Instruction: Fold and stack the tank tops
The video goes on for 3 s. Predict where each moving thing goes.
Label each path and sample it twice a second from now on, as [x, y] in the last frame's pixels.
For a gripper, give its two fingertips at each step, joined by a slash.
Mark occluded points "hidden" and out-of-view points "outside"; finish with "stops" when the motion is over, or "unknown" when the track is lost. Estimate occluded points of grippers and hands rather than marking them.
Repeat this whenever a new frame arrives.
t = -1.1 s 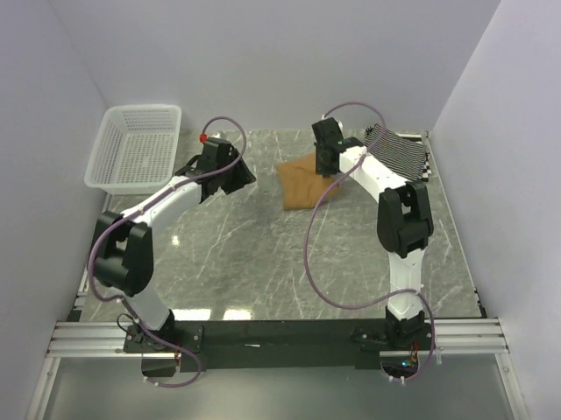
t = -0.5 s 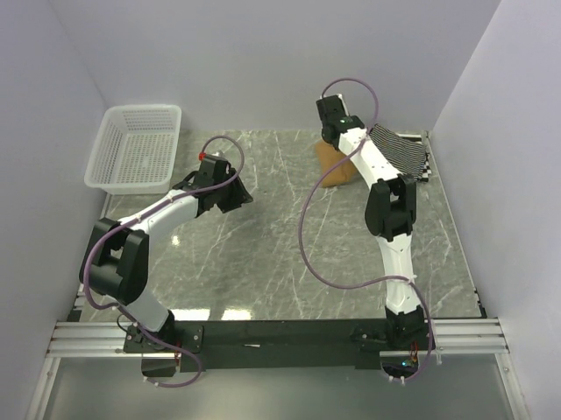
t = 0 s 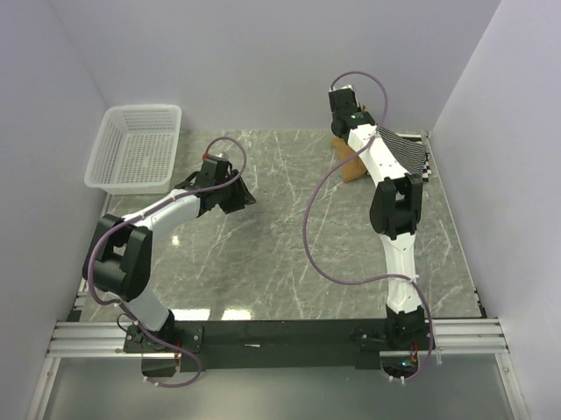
folded brown tank top: [356, 152] [359, 150] [375, 144] [368, 144] [372, 153] stops
robot's left gripper: [245, 206]/[255, 201] [246, 209]/[256, 204] [247, 211]/[257, 206] [248, 213]/[258, 208] [251, 215]/[262, 211] [250, 208]/[262, 203] [238, 223]/[251, 220]
robot's right gripper: [366, 133]/[366, 133] [370, 129]/[370, 129] [390, 120]/[390, 120] [382, 121]/[382, 121] [387, 133]/[406, 132] [361, 144]/[386, 148] [317, 223]/[343, 223]

